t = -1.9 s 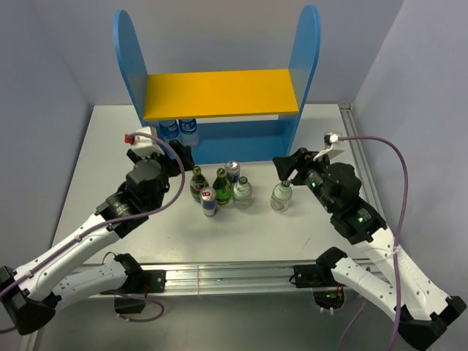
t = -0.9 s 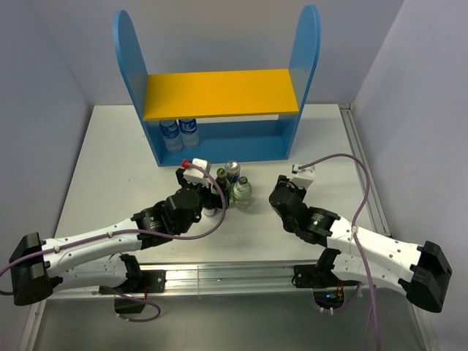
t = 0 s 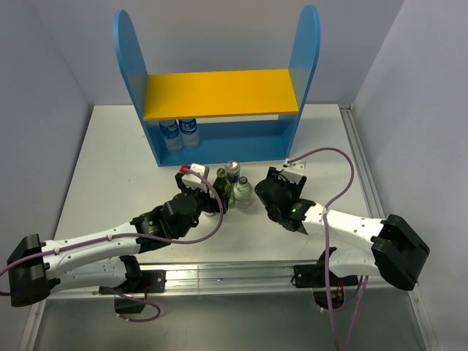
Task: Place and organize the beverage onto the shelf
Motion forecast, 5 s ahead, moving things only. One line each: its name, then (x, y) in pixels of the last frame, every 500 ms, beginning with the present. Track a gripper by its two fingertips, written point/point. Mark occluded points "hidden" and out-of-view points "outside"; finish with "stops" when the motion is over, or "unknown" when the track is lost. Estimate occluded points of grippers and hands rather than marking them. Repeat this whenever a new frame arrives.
clear glass bottle: hidden hidden hidden hidden hidden (286, 168) (283, 122) (281, 84) hidden hidden (284, 80)
robot's left gripper: (204, 182)/(230, 189) (203, 183)/(229, 191) (204, 184)/(229, 192) (205, 185)/(230, 193) (204, 185)/(230, 192) (203, 185)/(228, 193) (204, 185)/(229, 192) (201, 182)/(226, 189) (202, 185)/(226, 192) (203, 186)/(228, 194) (212, 187)/(235, 197)
robot's right gripper: (274, 177)/(292, 182) (278, 173)/(295, 178) (278, 163)/(302, 171) (287, 161)/(301, 166) (290, 162)/(297, 165) (291, 148)/(299, 150) (297, 83)/(307, 85) (281, 47)/(290, 48) (285, 48)/(293, 49) (276, 45)/(304, 52) (279, 51)/(309, 60)

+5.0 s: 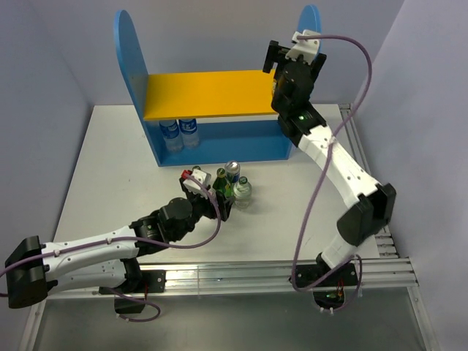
clear glass bottle: (242, 193) (242, 193) hidden (250, 195) (249, 193) (255, 151) (252, 98) (256, 86) (260, 82) stops
robot's left gripper: (210, 186)/(234, 197) (228, 189)/(250, 201) (241, 179)/(264, 190) (249, 177)/(260, 181) (252, 176)/(259, 178) (262, 136)/(270, 139) (234, 47)/(244, 50) (255, 59)/(263, 62) (260, 54)/(279, 63) (253, 60)/(279, 73) (187, 119)/(217, 130)
robot's right gripper: (278, 50)/(308, 58) (311, 91)/(341, 105) (319, 125)/(346, 138) (326, 132)/(352, 146) (329, 133)/(354, 148) (333, 135)/(358, 150) (333, 137)/(358, 152) (331, 140)/(355, 154) (328, 141)/(352, 155) (327, 141)/(351, 155) (311, 142)/(335, 152)

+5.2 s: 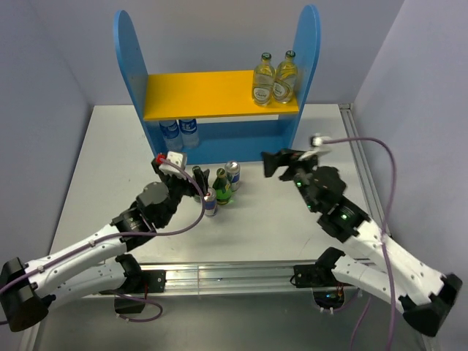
green bottle with red logo: (199, 186) (199, 186) (196, 184) (192, 181) (192, 180) (192, 180) (188, 166) (186, 132) (183, 95) (171, 91) (158, 87)
green bottle with yellow label: (222, 188) (222, 188) (222, 188) (222, 188) (222, 188) (222, 188) (230, 191) (239, 187) (247, 188) (242, 169) (238, 150)
robot's left gripper: (181, 162)/(208, 169) (181, 174)/(206, 177) (182, 166)/(200, 166) (184, 163)/(194, 163) (184, 162)/(193, 162) (184, 161)/(193, 162) (183, 149)/(192, 150) (179, 105)/(189, 107) (174, 65)/(185, 67) (146, 60)/(156, 60) (138, 55)/(169, 53)
robot's right gripper: (262, 152)/(286, 151) (233, 173)/(256, 167) (218, 185)/(241, 176) (207, 179)/(230, 171) (207, 174)/(222, 169) (213, 171)/(221, 168) (223, 173)/(231, 170) (234, 168)/(242, 165) (243, 172)/(250, 169) (244, 167)/(252, 164) (232, 125)/(241, 122)

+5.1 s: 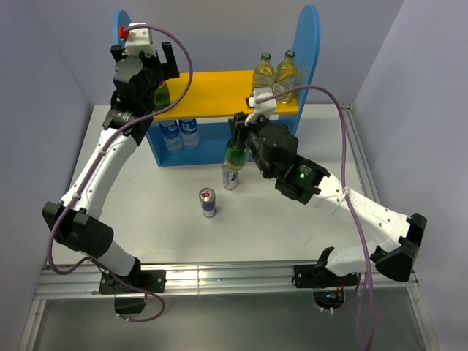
green bottle with yellow label: (237, 148) (222, 126) (206, 106) (192, 88) (189, 86) stops
robot's left gripper: (137, 55)/(169, 53) (109, 58)/(144, 55) (119, 100)/(150, 97) (122, 104)/(153, 101) (124, 105)/(154, 102) (128, 107)/(158, 105) (133, 107)/(163, 106) (148, 122)/(177, 122) (190, 181)/(216, 189) (199, 204)/(223, 212) (194, 191)/(218, 195)
robot's right gripper: (229, 119)/(239, 116) (206, 76)/(216, 74) (190, 61)/(199, 59) (180, 54)/(189, 52) (176, 51)/(185, 49) (164, 65)/(192, 59) (171, 86)/(199, 79) (195, 125)/(225, 118) (227, 193)/(252, 185) (223, 199)/(247, 193) (220, 183)/(244, 180)

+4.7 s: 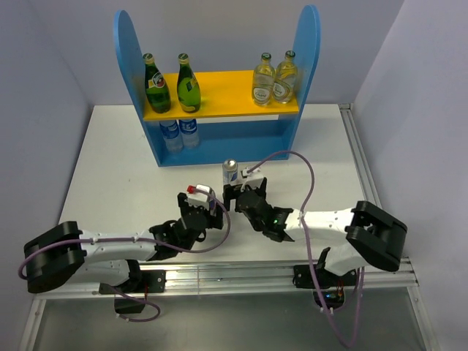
clear glass bottle: (285, 79) (285, 79) (285, 79) (285, 78) (285, 73) (285, 68) (284, 60) stops
clear glass bottle: (263, 81) (263, 81) (263, 81) (263, 80) (264, 75) (264, 72) (264, 65) stops
green bottle with yellow label: (188, 86) (188, 86) (188, 86) (188, 85) (191, 83) (192, 81) (195, 77) stops
blue-silver can with red tab: (208, 202) (208, 202) (208, 202) (208, 202) (208, 202) (208, 202) (208, 202) (213, 197) (219, 192) stops
blue-silver can: (230, 174) hidden hidden hidden hidden hidden hidden (256, 143) stops
blue and yellow shelf: (219, 99) (219, 99) (219, 99) (220, 98) (221, 95) (223, 93) (224, 89) stops
robot's left gripper: (198, 201)/(223, 207) (193, 187)/(217, 190) (199, 182)/(222, 186) (200, 182)/(222, 185) (202, 181)/(224, 184) (204, 180)/(226, 184) (204, 180)/(226, 184) (212, 168)/(231, 171) (216, 162)/(236, 166) (220, 154)/(242, 161) (218, 177)/(237, 186)
robot's right gripper: (223, 194)/(246, 189) (221, 176)/(243, 174) (224, 164)/(237, 163) (247, 140)/(260, 141) (261, 128)/(275, 132) (262, 128)/(275, 133) (261, 111)/(281, 121) (271, 109)/(271, 109) (266, 114)/(279, 120) (285, 112)/(305, 125) (304, 140)/(323, 156)

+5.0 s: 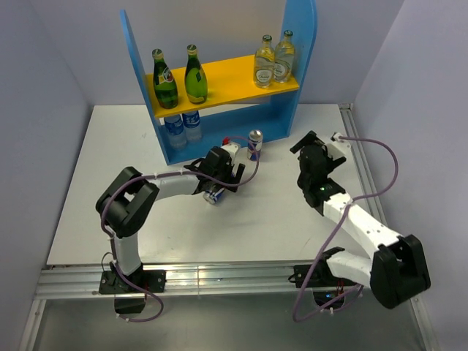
blue-silver can with red tab: (218, 190) (225, 183) (230, 178) hidden (238, 120) (245, 116) (241, 120) stops
blue-silver can: (254, 146) (254, 146) (254, 146) (254, 146) (254, 146) (254, 146) (254, 146) (263, 149) (264, 150) (264, 150) hidden
robot's left gripper: (218, 175)/(238, 184) (221, 179)/(232, 184) (232, 145)/(246, 149) (228, 124)/(241, 124) (230, 118)/(243, 118) (239, 111)/(252, 112) (235, 114)/(248, 117) (236, 122)/(257, 129) (226, 134)/(247, 142) (219, 165)/(240, 174) (205, 186)/(227, 195)
robot's right gripper: (304, 140)/(323, 156) (305, 141)/(324, 157) (303, 144)/(321, 160) (298, 145)/(315, 160) (294, 144)/(310, 159) (292, 143)/(308, 157) (291, 143)/(306, 157) (290, 143)/(306, 157) (278, 146)/(296, 158) (257, 157)/(278, 165) (253, 149)/(275, 155)

